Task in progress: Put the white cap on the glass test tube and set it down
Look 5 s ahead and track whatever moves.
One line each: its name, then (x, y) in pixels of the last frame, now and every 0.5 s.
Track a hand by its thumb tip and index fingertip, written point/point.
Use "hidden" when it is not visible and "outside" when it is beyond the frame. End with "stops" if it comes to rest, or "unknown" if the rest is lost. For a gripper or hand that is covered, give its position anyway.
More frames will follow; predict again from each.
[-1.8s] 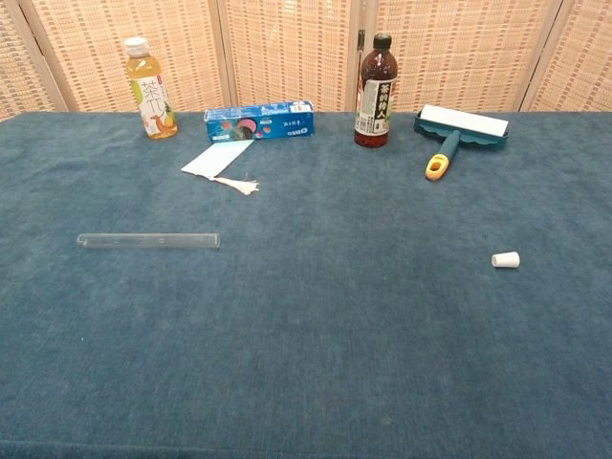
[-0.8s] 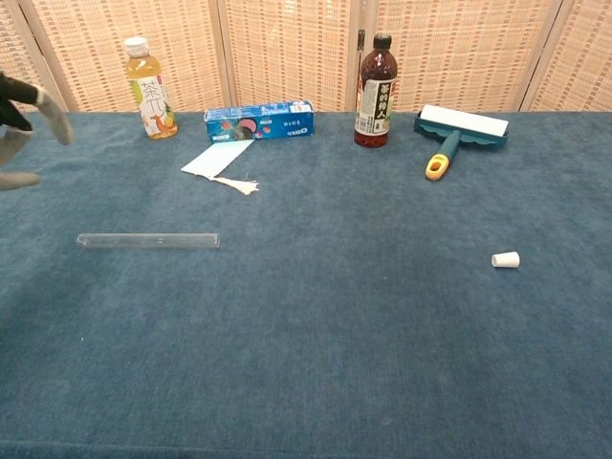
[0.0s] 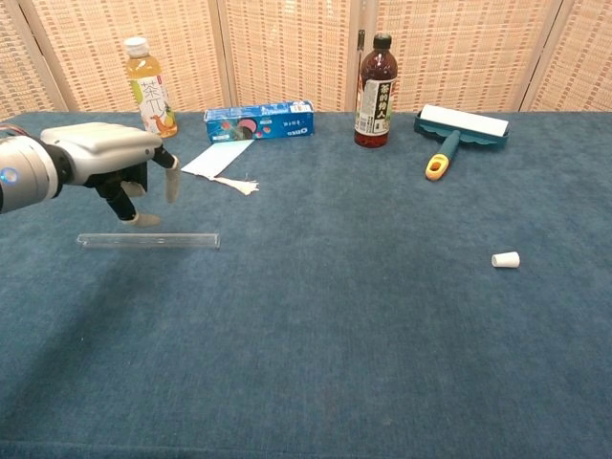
glass test tube: (148, 240) (148, 240) (148, 240) (147, 241) (145, 238) (134, 224) (109, 203) (91, 201) (90, 207) (90, 213) (90, 217)
white cap: (506, 260) (506, 260) (506, 260) (506, 260) (506, 260) (506, 260) (506, 260) (506, 260) (506, 260) (501, 263) (490, 260)
left robot hand: (158, 220)/(172, 200) (164, 239)/(174, 222) (169, 247)/(176, 230) (167, 250)/(172, 234) (165, 246)/(170, 231) (151, 230)/(157, 215) (121, 208)/(130, 192) (102, 205)/(110, 189) (100, 213)/(110, 196) (101, 219)/(110, 201) (102, 224)/(111, 206)
right robot hand: outside outside outside outside outside outside outside (610, 201)/(587, 221) (582, 221)/(544, 247) (553, 232)/(522, 264) (536, 228)/(503, 259)

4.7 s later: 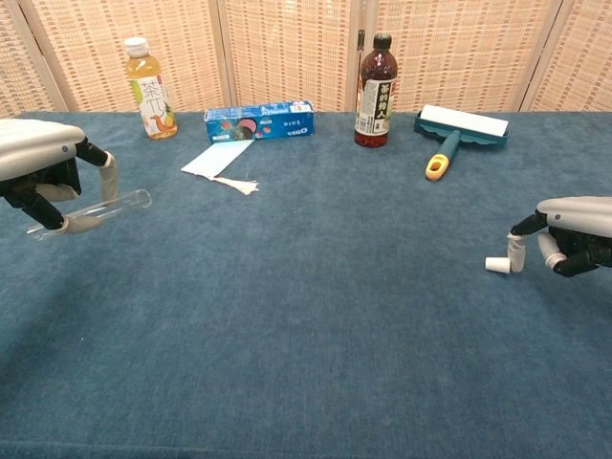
glass test tube: (90, 215) (91, 219) (96, 222) (96, 224) (97, 228) (98, 234) (96, 240) stops
white cap: (498, 265) (485, 256) stops
left robot hand: (101, 221)/(110, 204) (102, 226)/(111, 208) (106, 228)/(115, 210) (107, 231)/(115, 213) (109, 235)/(117, 216) (109, 241)/(118, 223) (108, 247)/(115, 229) stops
right robot hand: (542, 235)/(516, 270) (532, 223)/(494, 251) (561, 180)/(521, 192) (552, 209)/(516, 184) (535, 229)/(513, 193) (514, 245)/(503, 224) (504, 262)/(491, 241) (495, 263)/(479, 240) (490, 261)/(473, 242) (486, 259)/(475, 246) (485, 256)/(478, 244)

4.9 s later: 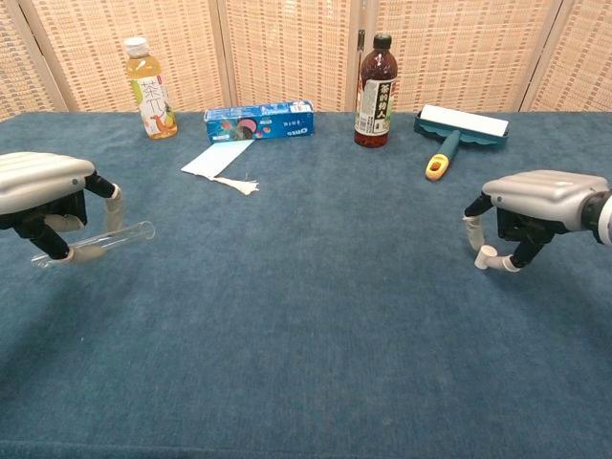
glass test tube: (94, 245) (101, 226) (150, 194) (194, 168) (215, 165) (224, 162) (229, 161) (233, 164) (226, 165) (220, 165) (202, 172)
white cap: (486, 256) (481, 232) (421, 136) (364, 64) (319, 84) (296, 88) (288, 91) (283, 95) (285, 104) (290, 119) (276, 148)
left robot hand: (104, 251)/(114, 234) (111, 230)/(120, 213) (159, 195)/(166, 178) (202, 166)/(208, 150) (223, 162)/(227, 147) (231, 159)/(234, 144) (235, 159)/(239, 143) (241, 160)/(245, 145) (239, 161)/(242, 146) (237, 164)/(240, 148) (219, 176)/(224, 161)
right robot hand: (486, 260)/(478, 249) (482, 237)/(475, 225) (424, 140)/(418, 127) (367, 67)/(362, 53) (322, 87)/(316, 72) (299, 91)/(294, 76) (291, 93)/(286, 79) (286, 96)/(281, 81) (282, 106)/(280, 92) (281, 111)/(291, 100) (315, 100)/(315, 68)

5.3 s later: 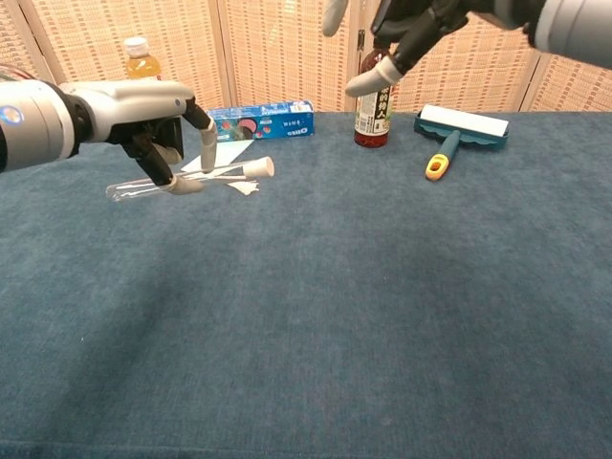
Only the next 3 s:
glass test tube: (185, 180) (210, 211) (235, 230) (248, 237) stops
white cap: (258, 168) (280, 216) (300, 238) (311, 249) stops
left robot hand: (203, 186)/(208, 171) (225, 221)/(231, 206) (247, 239)/(252, 225) (249, 239)/(258, 223) (173, 194)/(187, 169) (75, 143)/(89, 114) outside
right robot hand: (348, 91)/(328, 34) (422, 74)/(404, 17) (446, 82)/(428, 27) (469, 84)/(450, 30) (537, 82)/(523, 18) (606, 81)/(598, 0) outside

